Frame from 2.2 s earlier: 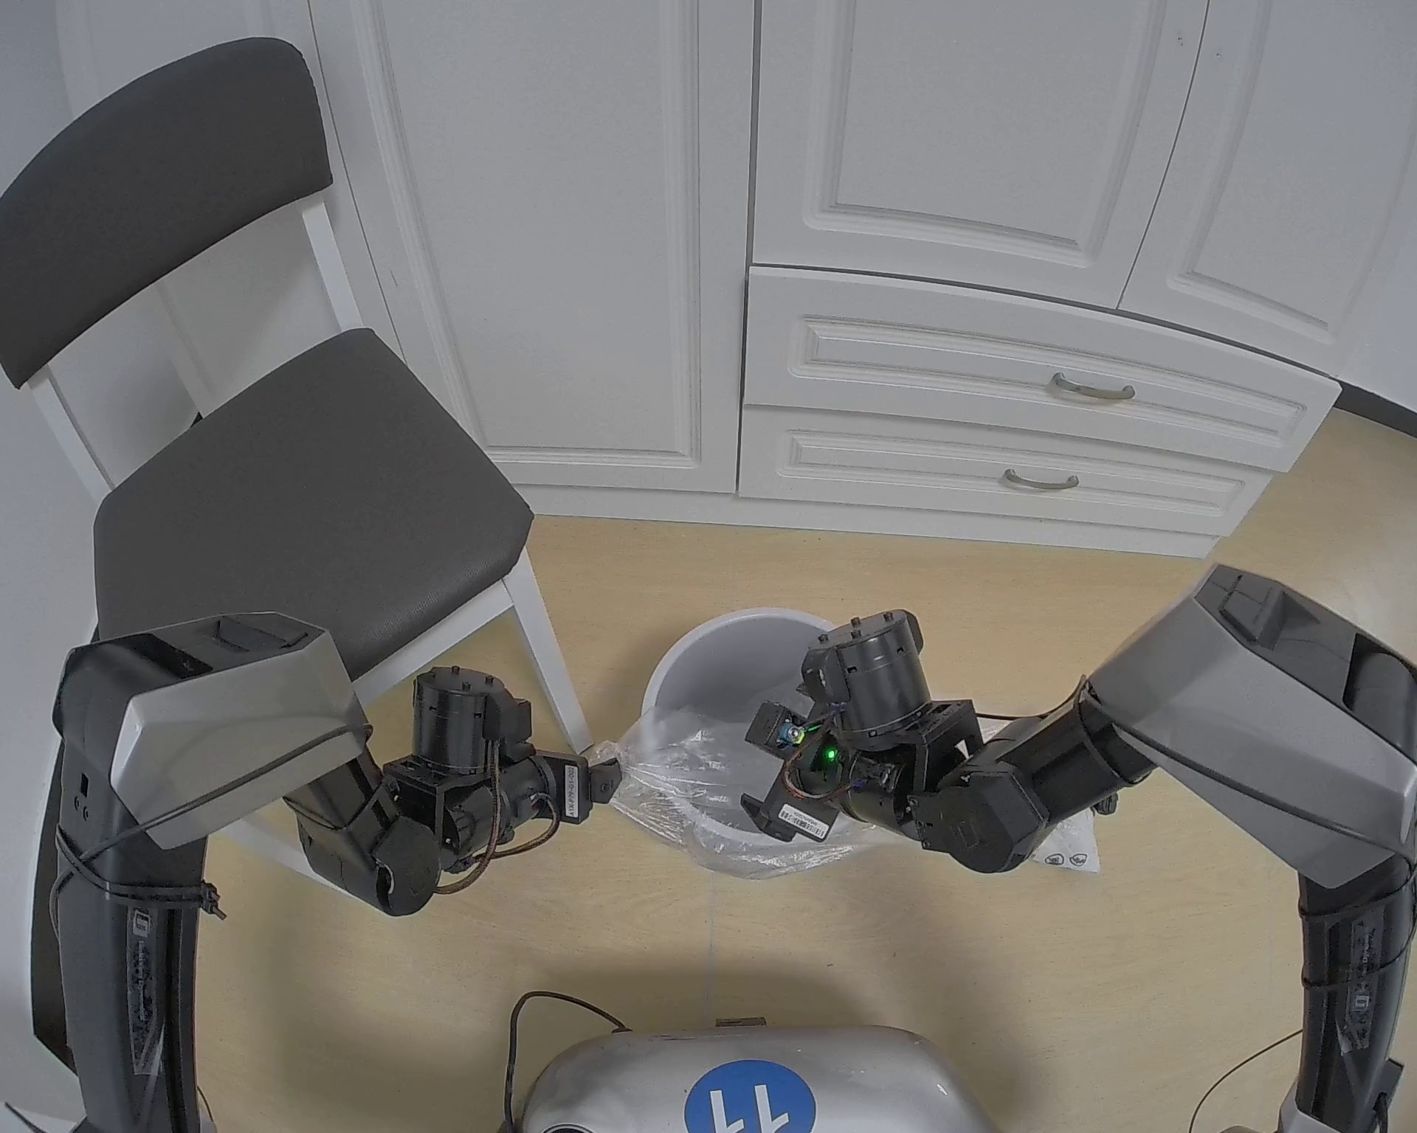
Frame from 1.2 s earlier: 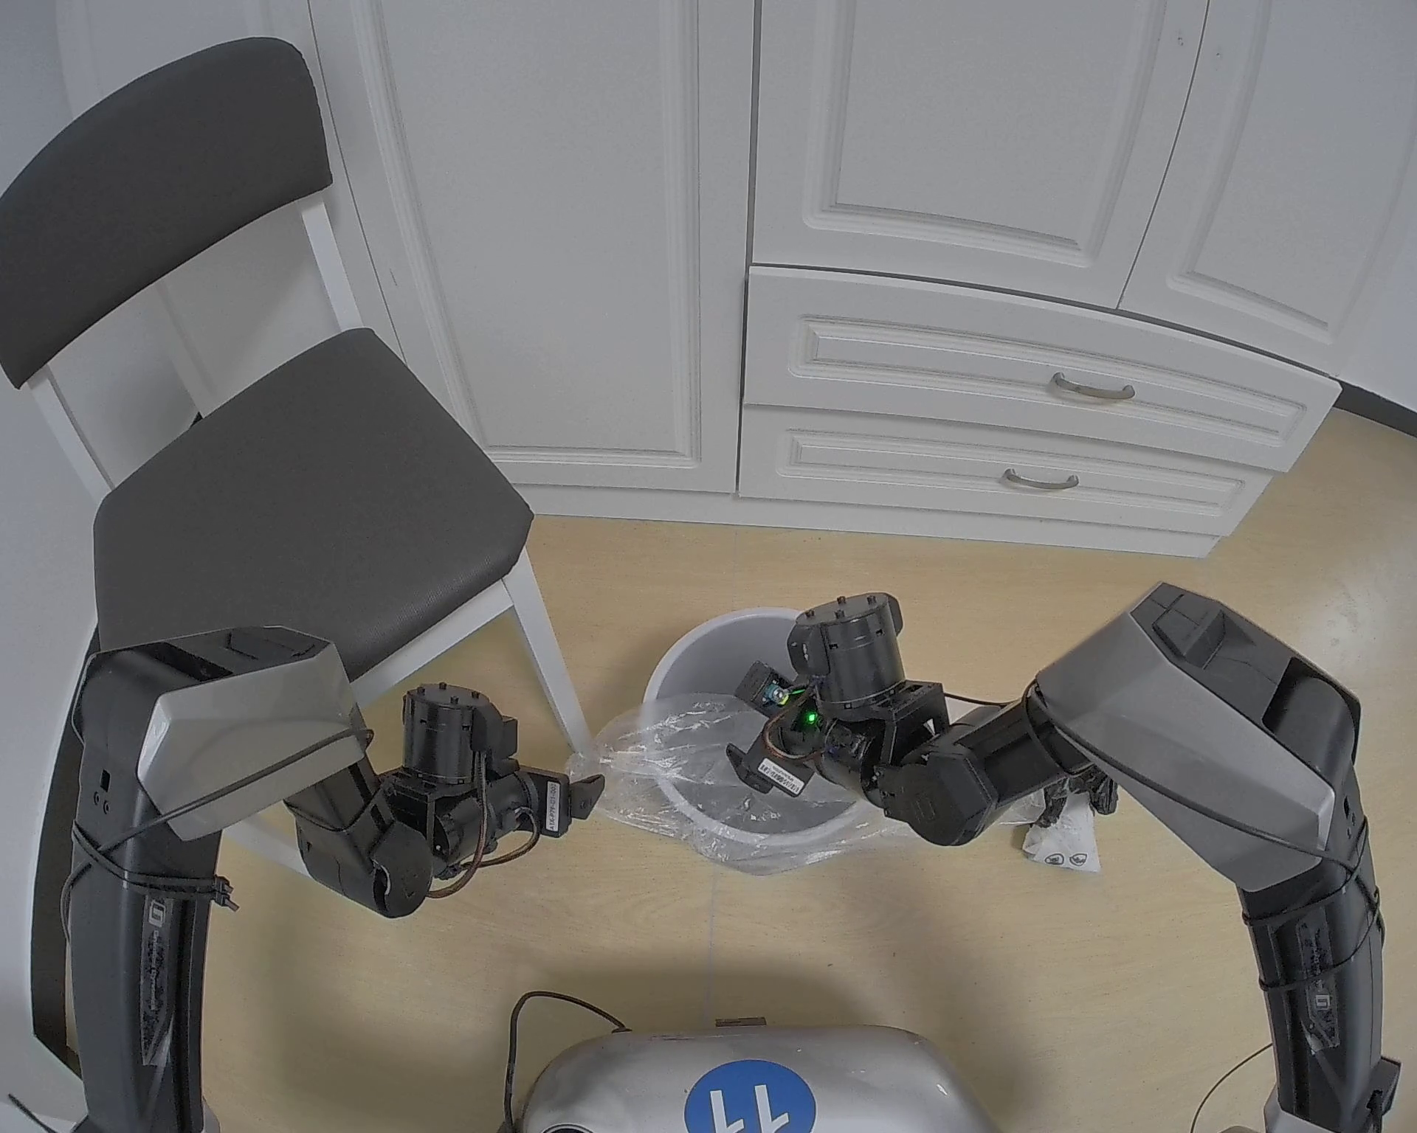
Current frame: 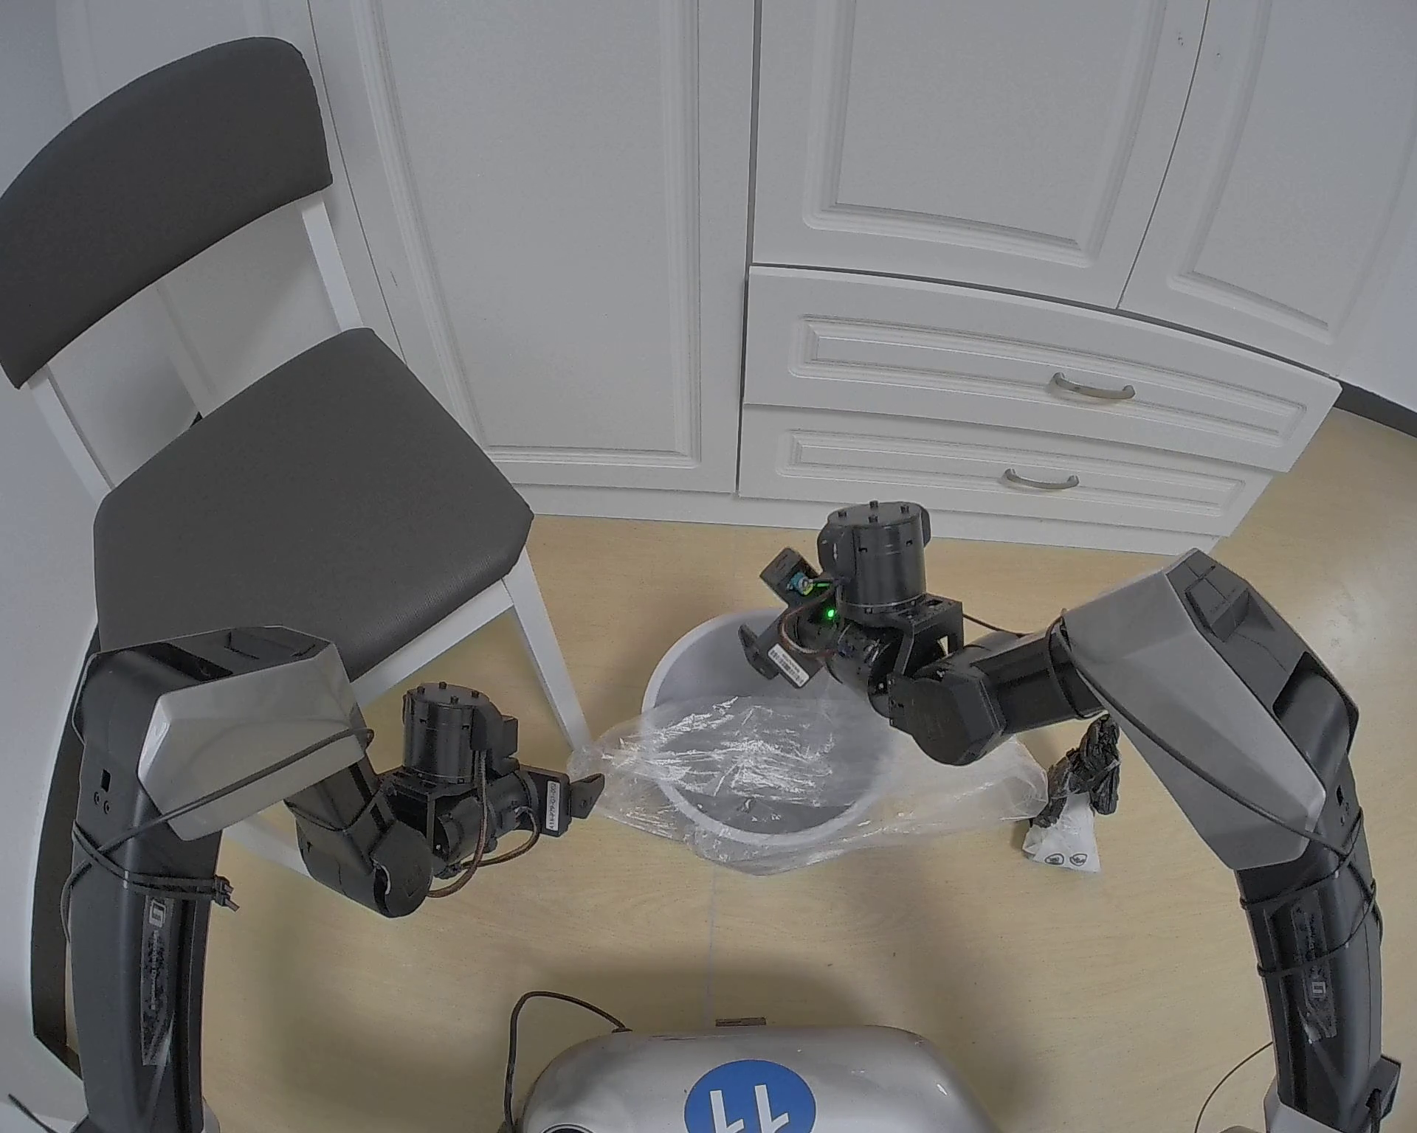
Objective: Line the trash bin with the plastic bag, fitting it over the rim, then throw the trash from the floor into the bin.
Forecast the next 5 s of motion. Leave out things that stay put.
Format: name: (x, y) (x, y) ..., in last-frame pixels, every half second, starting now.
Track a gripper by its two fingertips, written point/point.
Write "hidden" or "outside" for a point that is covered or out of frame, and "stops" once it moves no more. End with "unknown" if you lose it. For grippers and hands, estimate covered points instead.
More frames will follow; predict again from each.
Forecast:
clear plastic bag: (793, 781) (793, 782) (793, 782) (786, 756) (782, 748) (781, 746) (779, 743) (770, 734) (761, 725) stops
robot's left gripper: (507, 758)/(598, 777) (506, 758)/(598, 777) (506, 757)/(598, 775) (505, 754)/(597, 772) (506, 748)/(598, 766) (507, 746)/(598, 764) (507, 746)/(599, 763) (507, 746)/(599, 763) (510, 727)/(602, 743) (518, 699)/(611, 714) (523, 689)/(615, 703)
robot's right gripper: (748, 628)/(823, 550) (777, 699)/(848, 613) (780, 741)/(847, 653) (756, 631)/(836, 567) (764, 665)/(845, 597) (758, 761)/(830, 676) (749, 740)/(818, 665) (770, 712)/(794, 687) (786, 630)/(790, 626) (777, 565)/(782, 562) (749, 578)/(777, 566)

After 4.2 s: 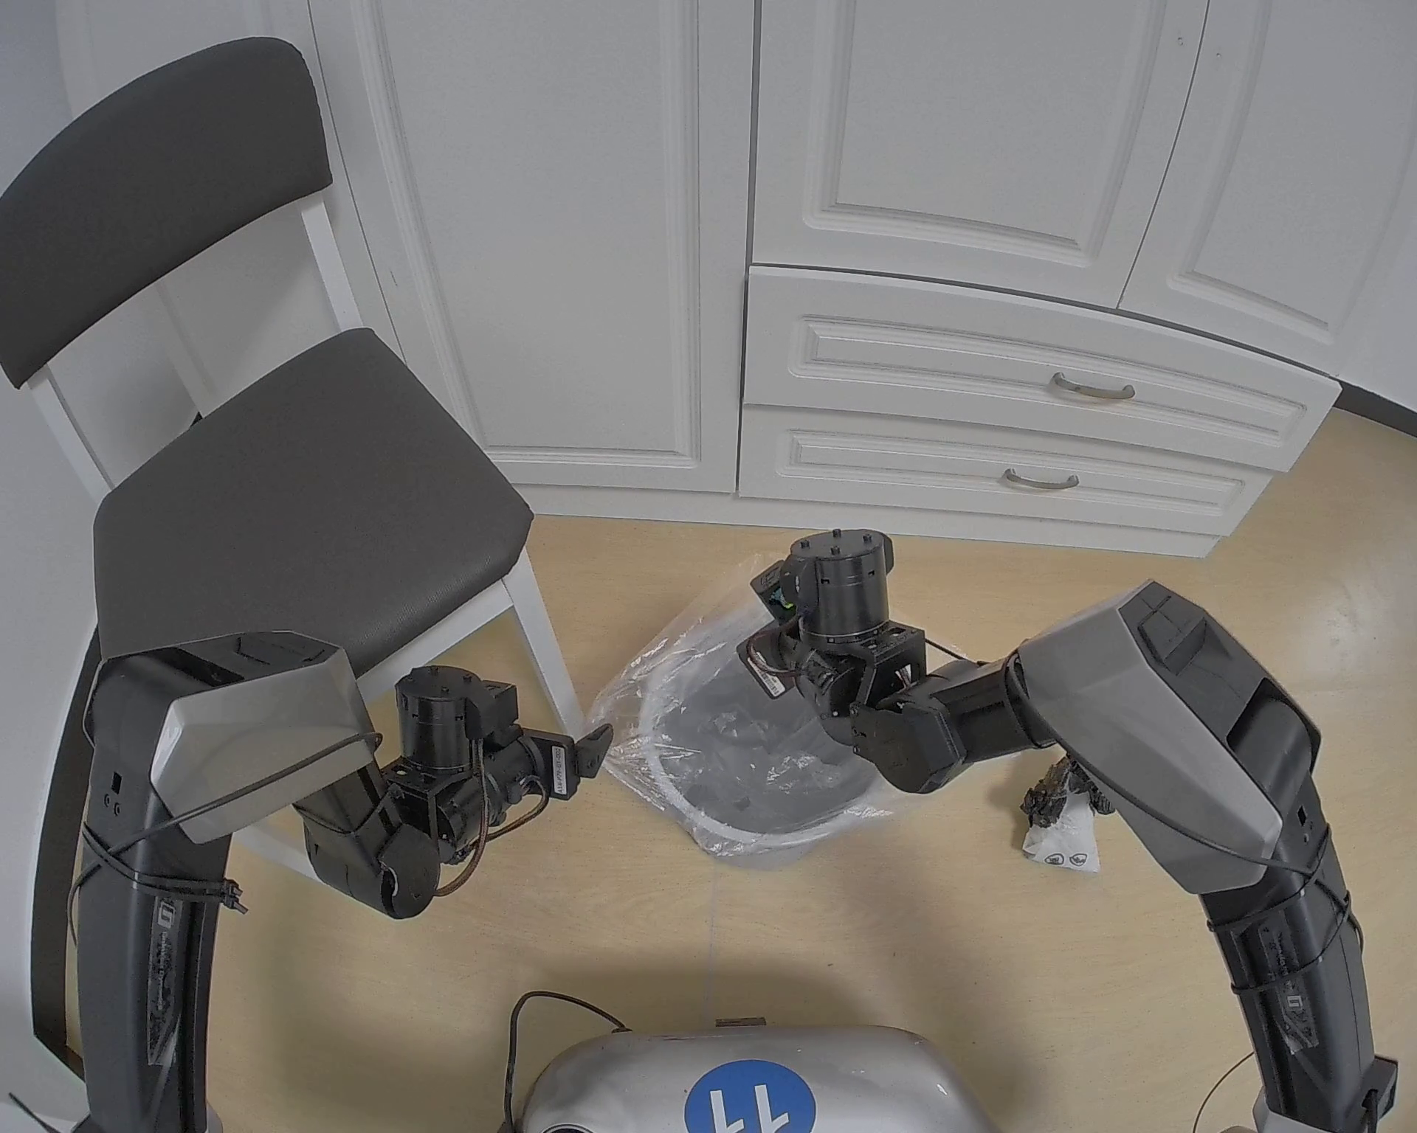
clear plastic bag: (757, 721) (757, 721) (757, 720) (758, 719) (763, 715) (765, 716) (766, 717) (768, 716) (773, 723) (789, 729) (785, 726)
white trash bin: (768, 737) (768, 737) (768, 737) (768, 737) (768, 737) (768, 737) (768, 737) (768, 737) (773, 738) (801, 741) (800, 741)
robot's left gripper: (514, 712)/(606, 727) (521, 690)/(614, 703) (523, 689)/(615, 703) (535, 697)/(629, 718) (560, 696)/(658, 722) (554, 684)/(657, 695) (553, 655)/(654, 651) (554, 668)/(652, 662) (542, 682)/(639, 674) (560, 704)/(658, 699) (549, 684)/(646, 677)
robot's right gripper: (784, 601)/(788, 598) (770, 576)/(775, 574) (715, 573)/(806, 533) (773, 635)/(872, 579) (839, 671)/(950, 639) (860, 725)/(965, 697) (870, 699)/(969, 679) (886, 681)/(979, 672) (866, 674)/(962, 666) (876, 652)/(972, 648) (879, 607)/(968, 621)

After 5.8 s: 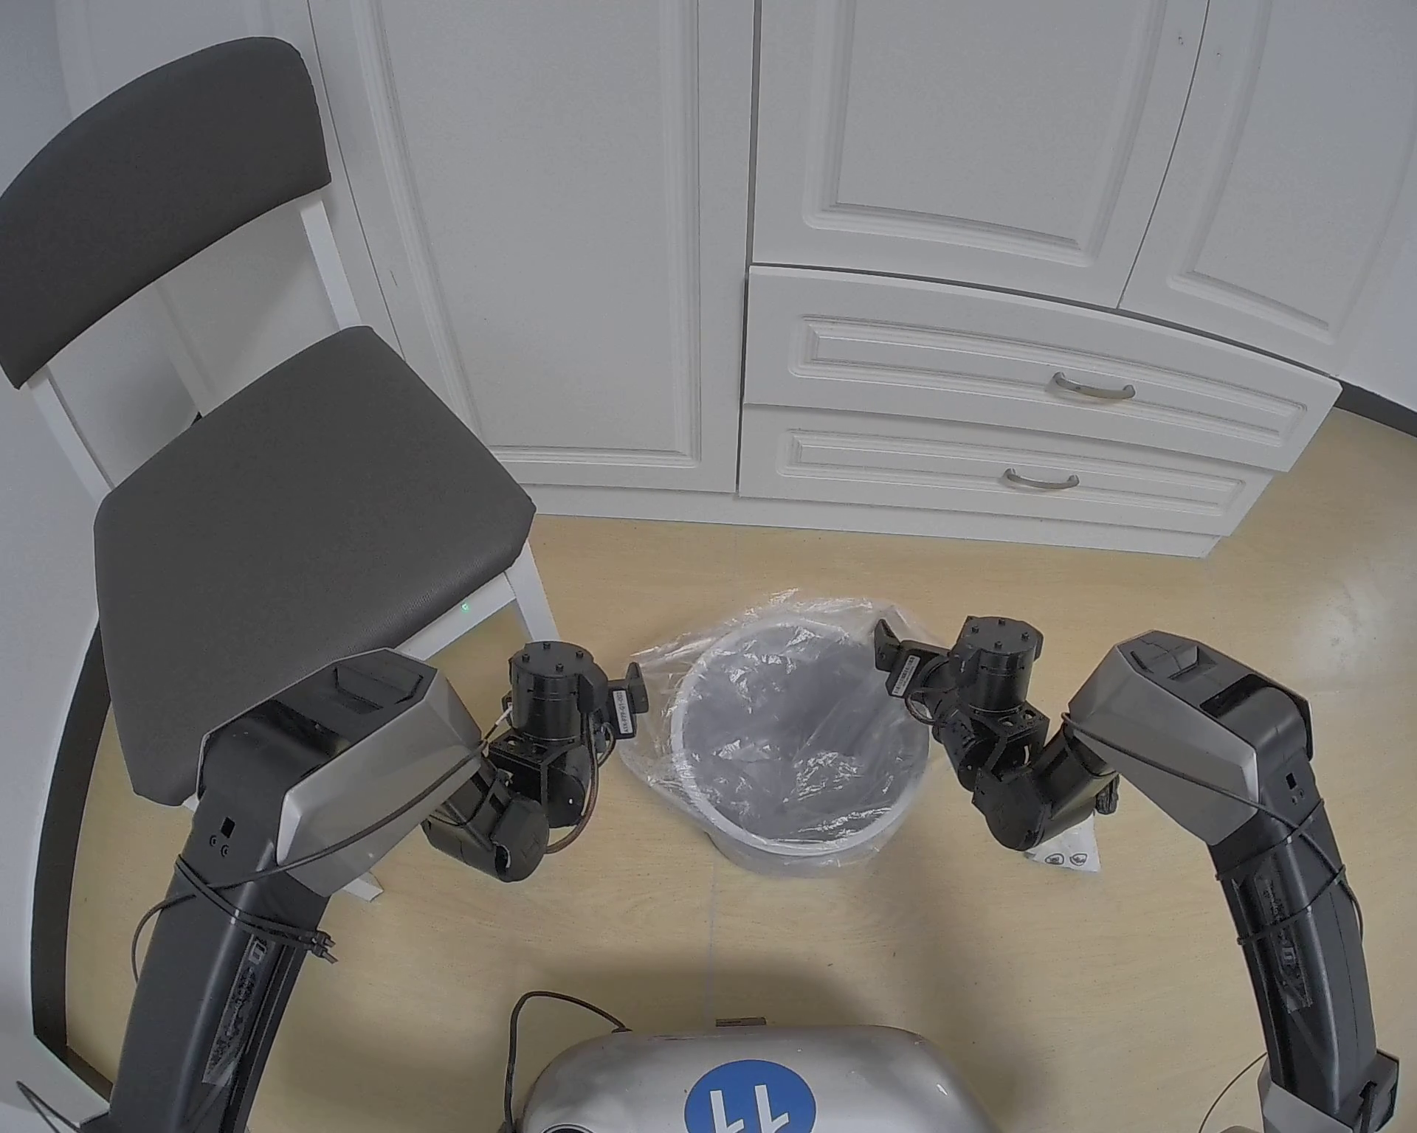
robot's left gripper: (537, 678)/(631, 667) (531, 683)/(629, 673) (531, 683)/(632, 675) (537, 680)/(637, 672) (542, 681)/(639, 668) (552, 733)/(645, 722) (547, 754)/(638, 745) (543, 755)/(635, 747) (522, 755)/(623, 769) (523, 747)/(628, 767) (523, 732)/(630, 750)
robot's right gripper: (885, 624)/(967, 644) (900, 634)/(988, 649) (933, 636)/(1015, 662) (926, 700)/(1002, 723) (928, 713)/(1004, 738) (913, 689)/(994, 714) (917, 724)/(996, 746) (917, 720)/(996, 743) (970, 785)/(1058, 754) (893, 894)/(978, 843) (880, 809)/(968, 792)

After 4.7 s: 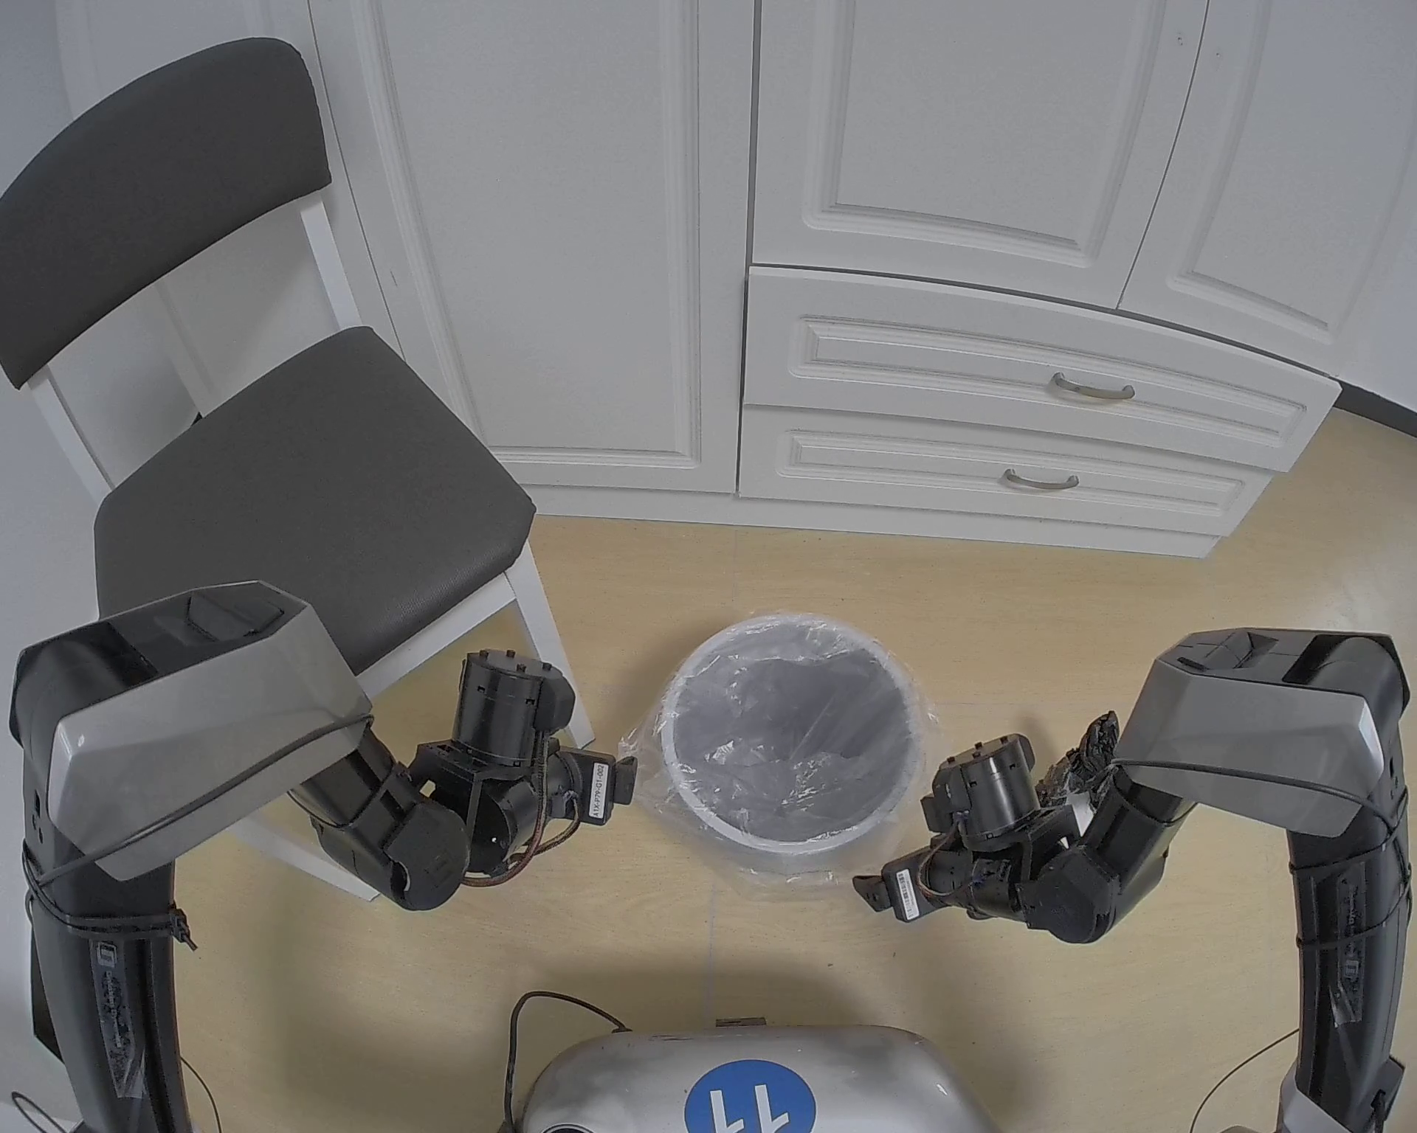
clear plastic bag: (786, 746) (783, 724) (780, 701) (777, 684) stops
white trash bin: (790, 741) (787, 718) (784, 696) (782, 677) stops
robot's right gripper: (861, 880)/(950, 841) (893, 774)/(978, 770) (899, 660)/(971, 696) (928, 684)/(1010, 702) (938, 659)/(1022, 678) (960, 729)/(1043, 696) (918, 805)/(975, 735) (864, 770)/(918, 702) (885, 739)/(888, 735) (896, 732)/(899, 730) (909, 754)/(930, 731)

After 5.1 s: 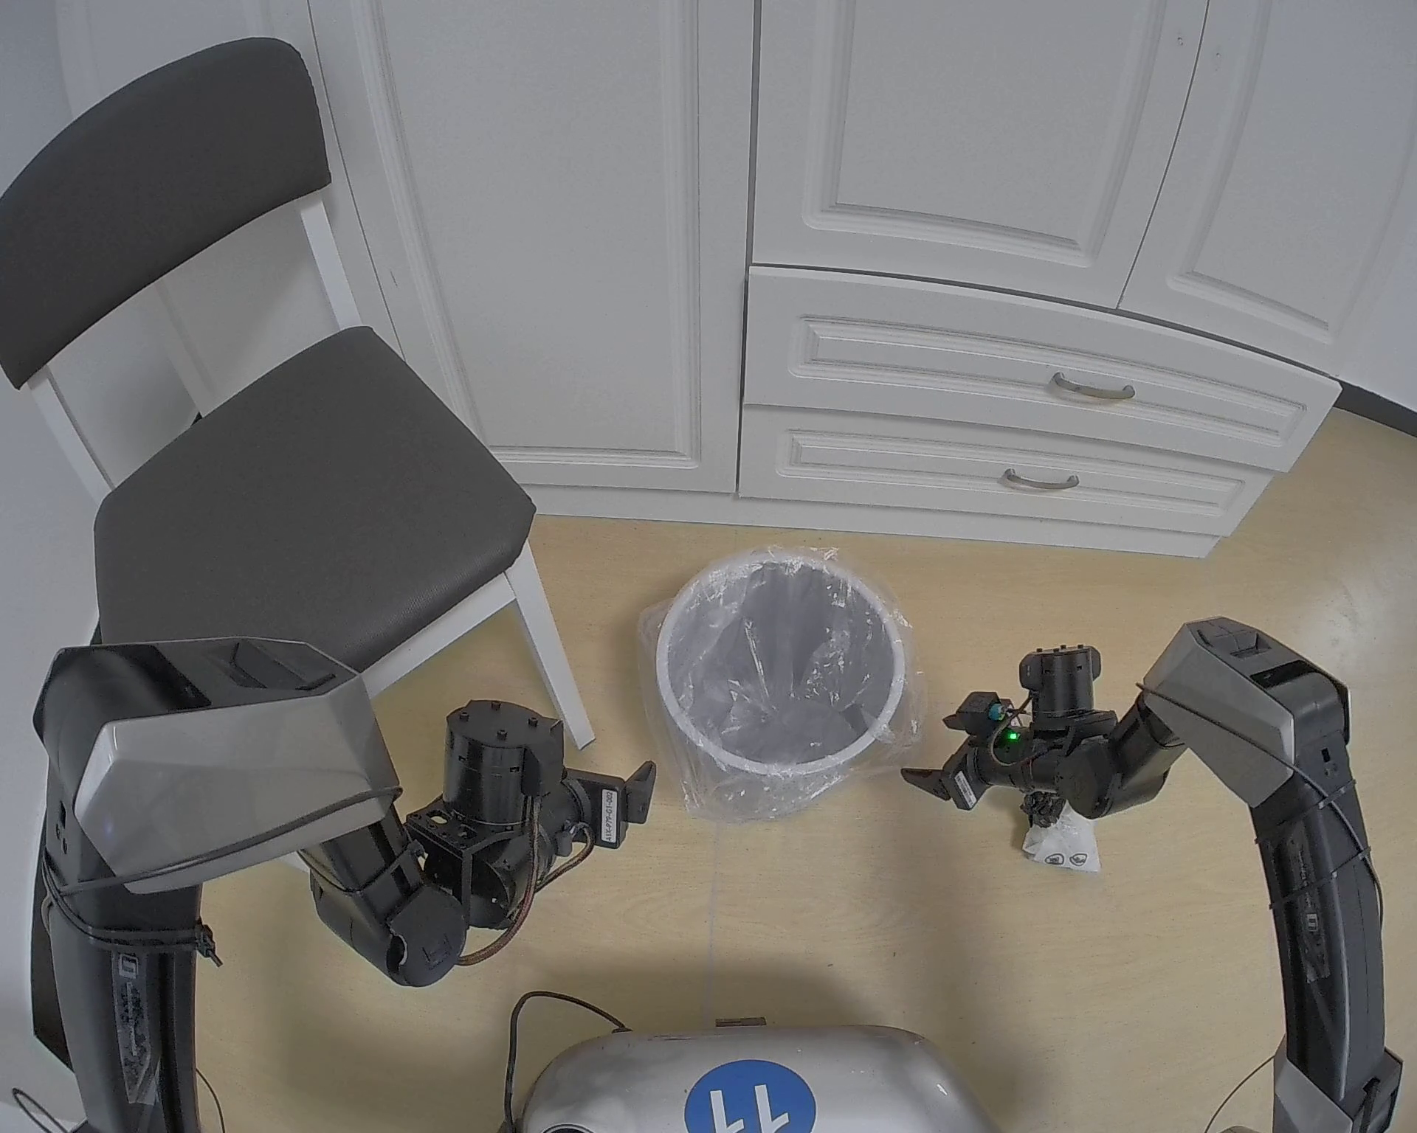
robot's left gripper: (538, 747)/(647, 766) (538, 754)/(646, 773) (538, 757)/(647, 776) (540, 758)/(648, 778) (541, 752)/(649, 771) (541, 750)/(650, 770) (551, 743)/(664, 767) (571, 713)/(685, 731) (575, 721)/(686, 736) (569, 716)/(680, 729) (567, 710)/(679, 723)
robot's right gripper: (906, 772)/(946, 723) (868, 772)/(919, 703) (885, 720)/(889, 716) (887, 716)/(890, 713) (867, 745)/(911, 712) (882, 775)/(934, 720) (937, 727)/(1007, 693) (904, 637)/(992, 650) (839, 696)/(933, 716) (793, 781)/(898, 786) (752, 792)/(861, 798)

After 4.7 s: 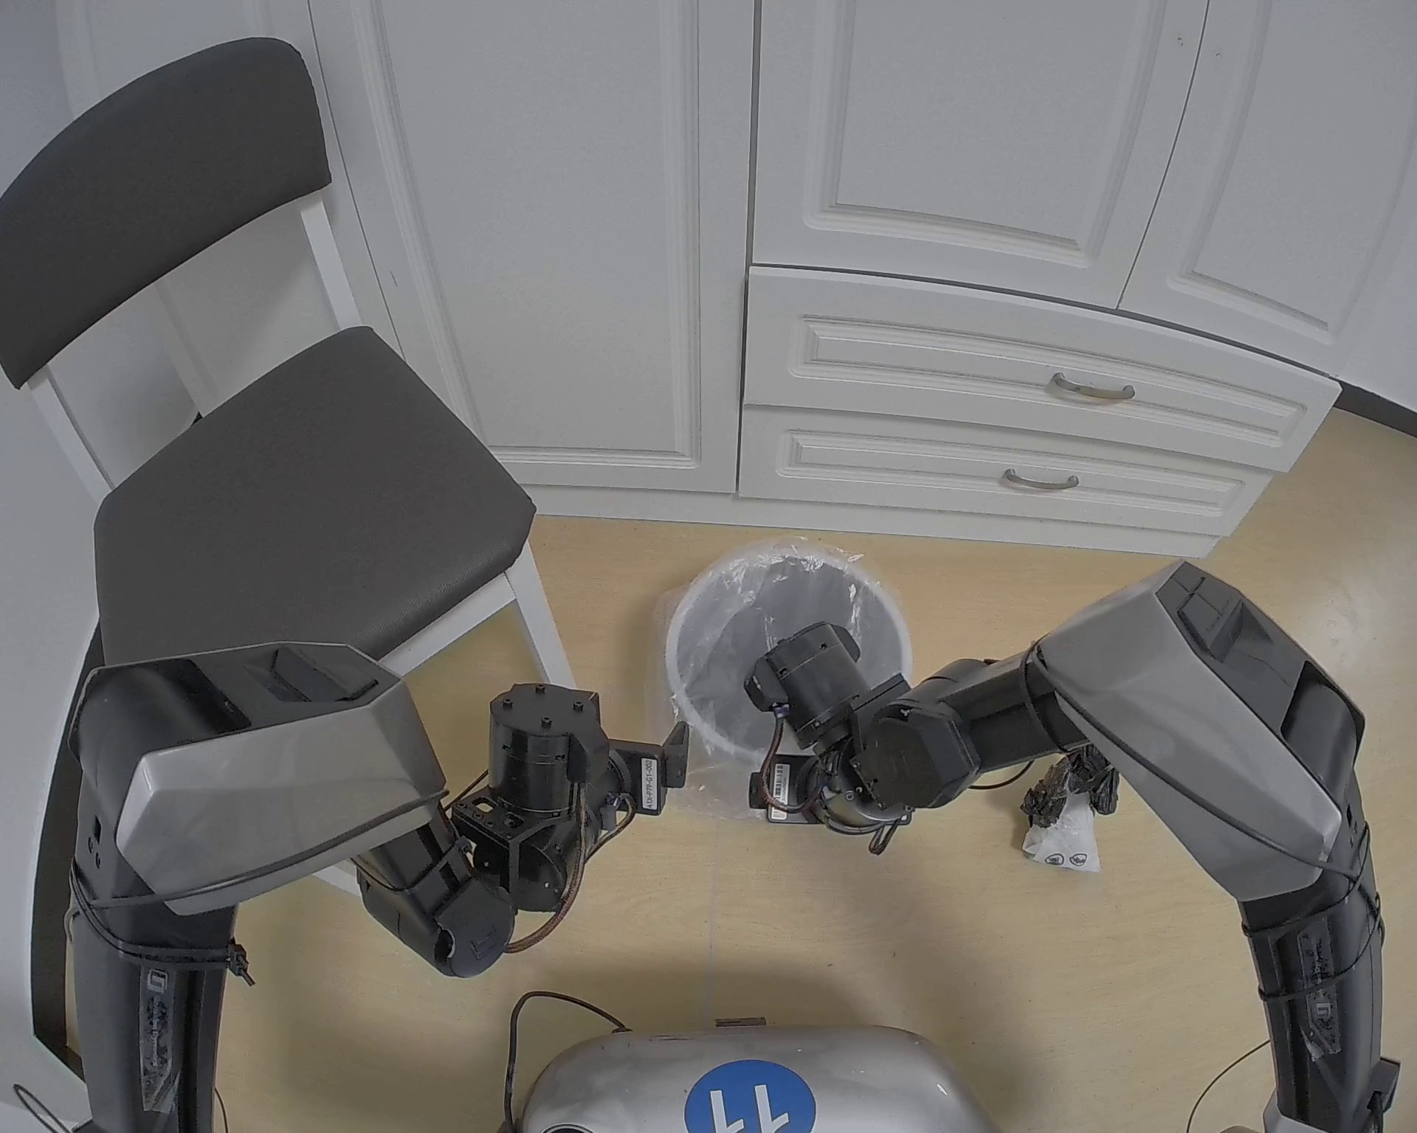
clear plastic bag: (782, 679) (782, 679) (782, 679) (788, 688) (805, 708) (813, 703) (817, 693) (817, 694) (817, 694) (816, 697) (810, 703)
white trash bin: (788, 671) (788, 671) (788, 671) (795, 678) (811, 696) (822, 689) (830, 680) (827, 680) (825, 681) (822, 685) (815, 692)
robot's right gripper: (766, 796)/(874, 799) (762, 780)/(874, 786) (837, 648)/(937, 676) (845, 749)/(944, 762) (785, 796)/(892, 803) (784, 759)/(891, 773) (834, 656)/(942, 684) (853, 561)/(939, 607) (868, 566)/(940, 615) (858, 616)/(934, 660) (836, 667)/(919, 704)

